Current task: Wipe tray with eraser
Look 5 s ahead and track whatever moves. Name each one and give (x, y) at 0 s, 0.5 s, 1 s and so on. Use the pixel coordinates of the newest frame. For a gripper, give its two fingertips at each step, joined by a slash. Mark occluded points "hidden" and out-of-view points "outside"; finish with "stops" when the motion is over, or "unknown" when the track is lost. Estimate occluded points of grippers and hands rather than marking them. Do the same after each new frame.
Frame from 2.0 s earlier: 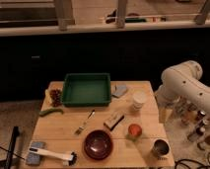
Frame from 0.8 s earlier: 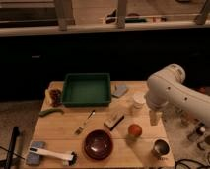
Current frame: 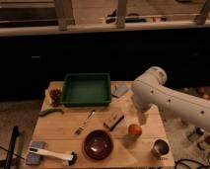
robot's right gripper: (141, 123)/(132, 100) (136, 123)/(126, 101) (133, 124)/(122, 102) (131, 125)/(120, 104) (130, 125)/(118, 105) (128, 126)/(115, 107) (126, 125)/(113, 105) (122, 126)/(110, 107) (119, 129)/(108, 110) (117, 130)/(108, 112) (115, 127)/(110, 117)

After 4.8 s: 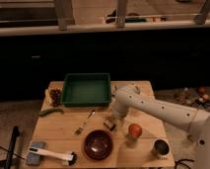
wooden block eraser: (114, 121) (114, 121) (113, 118) (112, 114) (110, 110) (109, 106) (108, 102) (106, 100) (105, 98) (103, 96) (102, 94)
robot's right gripper: (117, 129)/(109, 114) (114, 124)/(112, 120) (113, 123)/(113, 122) (115, 118)/(115, 117) (116, 113)/(115, 112) (115, 108)/(114, 107) (108, 103)/(107, 102) (102, 99)/(101, 98) (98, 95)/(97, 94) (96, 93)/(95, 92) (95, 92)/(94, 91)

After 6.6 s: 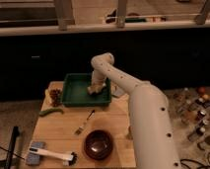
wooden block eraser: (97, 88) (96, 88) (94, 90) (89, 94) (92, 94) (95, 91) (89, 91) (90, 95) (96, 94) (95, 91) (94, 92)
robot's right gripper: (95, 90)/(94, 89) (94, 89)/(93, 88) (91, 90)/(90, 90) (85, 95)/(84, 94) (92, 96)/(91, 95) (92, 92)/(92, 91) (87, 92)/(86, 92) (86, 97)/(85, 96) (95, 96)/(94, 95) (93, 92)/(92, 91) (87, 94)/(86, 93)

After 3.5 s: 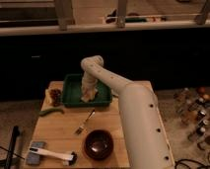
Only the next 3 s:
wooden block eraser: (90, 95) (96, 94) (95, 91) (94, 92) (96, 94) (97, 93) (99, 91)
robot's right gripper: (86, 97)/(85, 96) (95, 96)/(94, 95) (93, 92)/(92, 91) (87, 94)/(86, 93) (89, 97)/(88, 96) (96, 95)/(95, 94) (96, 92)/(95, 91)

